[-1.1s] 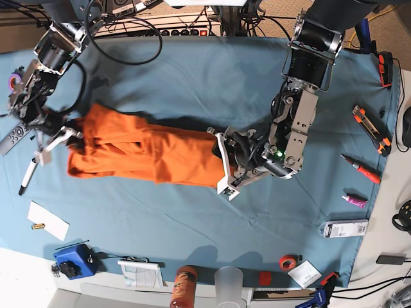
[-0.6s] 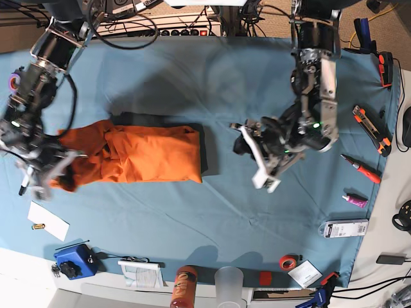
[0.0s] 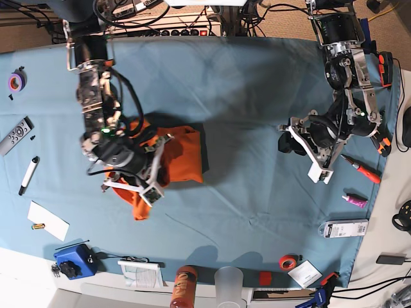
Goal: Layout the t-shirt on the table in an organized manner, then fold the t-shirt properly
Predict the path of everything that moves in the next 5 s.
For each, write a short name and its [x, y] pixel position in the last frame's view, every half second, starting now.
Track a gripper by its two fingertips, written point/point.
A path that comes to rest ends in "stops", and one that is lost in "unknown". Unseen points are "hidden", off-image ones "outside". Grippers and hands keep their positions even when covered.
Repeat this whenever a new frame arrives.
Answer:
orange t-shirt: [158, 160] [153, 159] [155, 156] [157, 155] [169, 150] [169, 149] [170, 148] [170, 148] [169, 147] [167, 154] [157, 160]
robot's left gripper: [295, 155]/[281, 152] [295, 155]/[281, 153] [283, 159]/[269, 155] [222, 157]/[209, 148] [206, 167]/[188, 157] [210, 155]/[189, 147] [219, 163]/[197, 156] [210, 146]/[195, 143] [204, 144]/[199, 143] [196, 171]/[192, 168] [174, 197]/[170, 194]
robot's right gripper: [156, 171]/[154, 173] [192, 156]/[185, 162] [112, 200]/[111, 200] [143, 149]/[143, 149] [164, 141]/[164, 141] [177, 135]/[176, 135] [175, 136]/[175, 136] [137, 170]/[137, 170] [124, 180]/[123, 180] [133, 148]/[133, 148] [139, 118]/[139, 118]

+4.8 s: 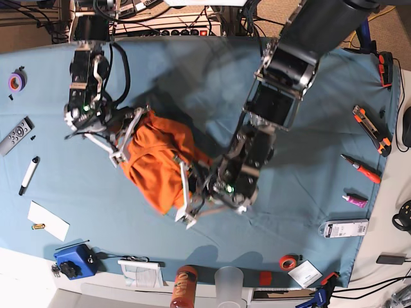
orange t-shirt: [163, 159] [148, 160] [139, 173] [145, 176] stops
robot's left gripper: [192, 188]/[188, 185] [157, 190]/[154, 185] [150, 210]/[147, 203] [183, 235]/[178, 231] [226, 237]/[225, 237] [268, 201]/[267, 201] [302, 129]/[301, 129] [342, 75]/[341, 75] [338, 17]/[338, 17] outside outside
robot's right gripper: [135, 125]/[135, 125] [142, 117]/[141, 117] [142, 117]/[142, 117] [143, 118]/[143, 118] [119, 142]/[119, 142] [107, 144]/[107, 144] [123, 116]/[123, 116] [127, 67]/[127, 67] [119, 14]/[119, 15] outside outside

